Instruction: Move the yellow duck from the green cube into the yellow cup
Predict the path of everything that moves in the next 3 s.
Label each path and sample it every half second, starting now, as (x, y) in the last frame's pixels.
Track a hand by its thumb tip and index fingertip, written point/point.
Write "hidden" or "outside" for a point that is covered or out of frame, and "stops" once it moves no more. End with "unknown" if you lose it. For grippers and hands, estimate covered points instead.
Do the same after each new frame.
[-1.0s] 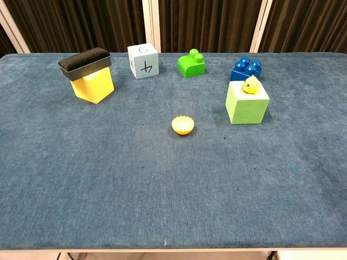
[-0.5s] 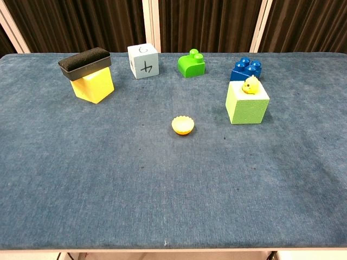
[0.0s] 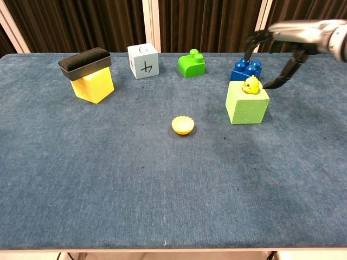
small yellow duck: (250, 85) (251, 85) (242, 75) (211, 88) (188, 113) (184, 121) (183, 122)
robot hand with black fingers: (264, 87)/(246, 58) (253, 90)/(243, 77) (245, 81)/(235, 69) (215, 95)/(205, 84) (191, 119)/(182, 109) (188, 121)/(168, 101) (265, 65)/(251, 20)

